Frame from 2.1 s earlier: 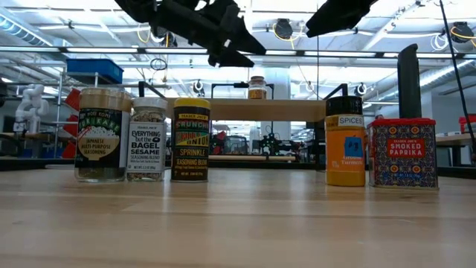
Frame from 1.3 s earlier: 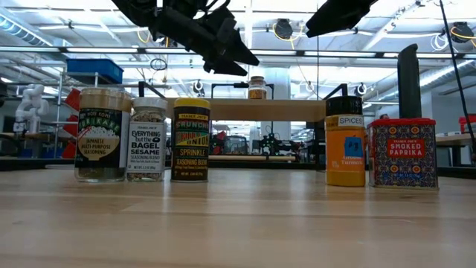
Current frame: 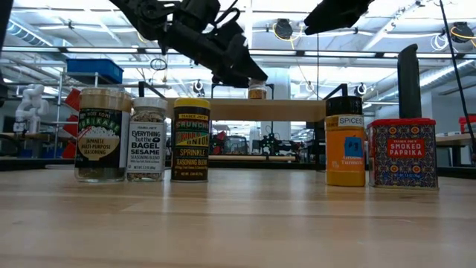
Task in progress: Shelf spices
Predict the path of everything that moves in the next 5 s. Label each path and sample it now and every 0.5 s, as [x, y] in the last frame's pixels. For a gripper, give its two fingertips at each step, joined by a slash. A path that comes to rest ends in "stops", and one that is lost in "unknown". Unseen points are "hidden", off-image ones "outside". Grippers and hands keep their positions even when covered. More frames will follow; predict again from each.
small glass saffron jar: [257, 89] [257, 89] [257, 89] [258, 88] [261, 83] [268, 61] [274, 39] [280, 27] [285, 14] [291, 1] [291, 1]
robot's left gripper: [255, 85]/[265, 78] [258, 85]/[268, 79] [258, 86]/[267, 80] [258, 87]/[264, 84] [263, 80]/[268, 75] [272, 62]/[271, 51] [284, 31]/[280, 17] outside outside stops
robot's right gripper: [306, 24]/[306, 33] [306, 24]/[306, 33] [306, 24]/[306, 33] [306, 24]/[306, 33] [306, 24]/[306, 33] [310, 15]/[310, 25] outside/[315, 10] outside/[314, 11] outside/[303, 3] outside/[290, 2] outside

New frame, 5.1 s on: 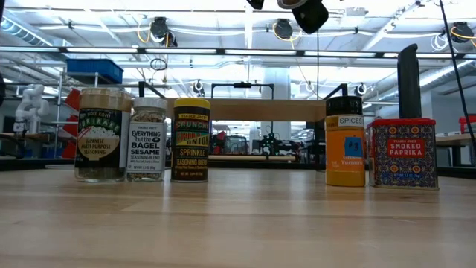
small glass saffron jar: [292, 1] [292, 0] [289, 0] [289, 1] [326, 7] [363, 14] [410, 36] [450, 70] [466, 102] [469, 136] [462, 152]
robot's right gripper: outside outside outside outside outside outside/[351, 15] [418, 24]/[409, 44] [460, 70]/[450, 90] outside outside [467, 162]/[471, 170]

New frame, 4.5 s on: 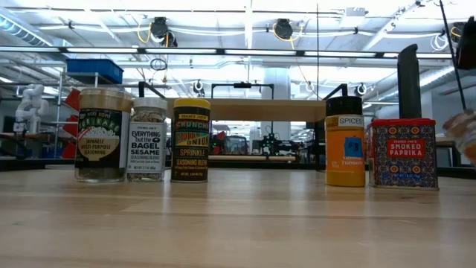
small glass saffron jar: [469, 136] [462, 152] [463, 160] [468, 162] [465, 160] [457, 162] stops
robot's right gripper: outside [467, 162]/[471, 170] [464, 163]/[470, 171] [467, 164]/[471, 172] [460, 161]/[464, 167] [451, 162]/[456, 168] [446, 133]/[454, 142] [446, 84]/[449, 96] [441, 17]/[431, 33] outside outside

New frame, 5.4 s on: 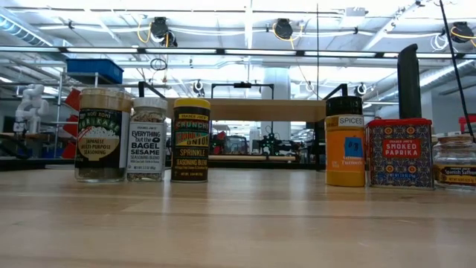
furikake seasoning jar: [103, 136] [103, 136] [103, 136] [103, 136] [99, 135] [80, 135] [51, 134] [51, 134] [51, 134] [52, 134] [57, 135]
robot's left gripper: outside outside [122, 27]/[117, 6] [105, 48]/[96, 34] [116, 74]/[99, 73] [103, 80]/[78, 83] [93, 48]/[74, 24] [67, 77]/[19, 51] [79, 86]/[7, 78] [91, 91]/[25, 90] [93, 101]/[31, 99]
robot's right gripper: outside outside outside outside outside [408, 3]/[407, 4] [406, 4]/[405, 5] [403, 5]/[402, 6] stops

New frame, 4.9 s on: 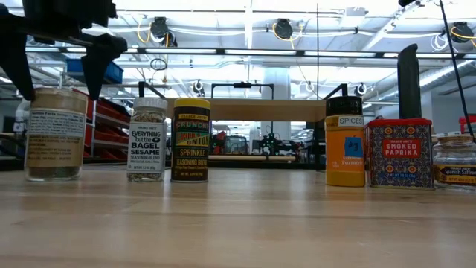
furikake seasoning jar: [56, 135] [64, 136] [63, 134] [58, 131] [55, 130] [57, 132] [57, 132] [55, 132] [49, 132] [39, 131] [31, 131]
robot's left gripper: [95, 100]/[32, 99] [86, 103]/[44, 100] [74, 103]/[38, 94] [65, 102]/[37, 90] [79, 85]/[55, 67] [77, 79]/[45, 61] [97, 61]/[51, 55] [92, 81]/[40, 82] [79, 84]/[25, 79] [82, 71]/[32, 62] [73, 61]/[19, 50]

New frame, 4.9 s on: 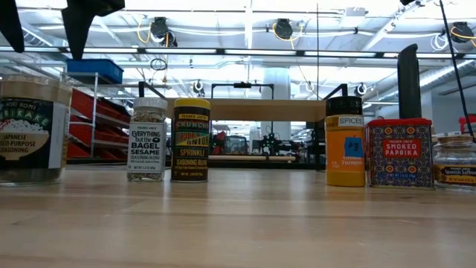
furikake seasoning jar: [31, 131] [31, 131] [31, 131] [31, 131] [31, 131] [32, 131] [32, 131] [32, 130] [33, 130] [45, 119] [73, 46]
robot's left gripper: [78, 60]/[22, 52] [46, 55]/[17, 34] [50, 46]/[29, 22] [39, 78]/[24, 64] [40, 100]/[28, 92] [42, 100]/[31, 93] [47, 96]/[37, 88] [46, 112]/[36, 105] [45, 111]/[35, 103] [54, 101]/[47, 92] [73, 38]/[62, 13]

